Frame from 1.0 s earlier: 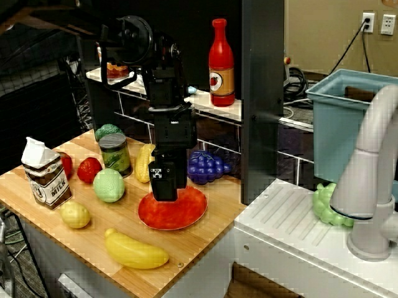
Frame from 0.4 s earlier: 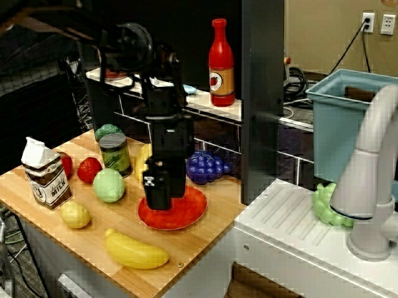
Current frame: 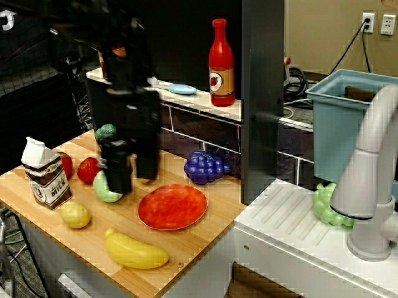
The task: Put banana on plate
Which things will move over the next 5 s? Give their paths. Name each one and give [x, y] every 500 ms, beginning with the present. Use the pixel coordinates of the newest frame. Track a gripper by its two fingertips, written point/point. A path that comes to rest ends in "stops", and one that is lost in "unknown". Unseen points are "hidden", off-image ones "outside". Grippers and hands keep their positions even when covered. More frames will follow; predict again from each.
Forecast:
yellow banana: [135, 251] [135, 251] [135, 251] [135, 251] [135, 251] [135, 251] [134, 253] [127, 258] [119, 257] [118, 235] [137, 204]
black robot gripper: [121, 192]/[146, 178] [77, 215]/[111, 196] [67, 243]/[101, 218] [88, 249]/[118, 223] [105, 244]/[131, 219] [111, 248]/[136, 223] [106, 262]/[132, 236] [99, 276]/[125, 248] [94, 276]/[118, 250] [97, 252]/[115, 230] [118, 221]/[134, 201]

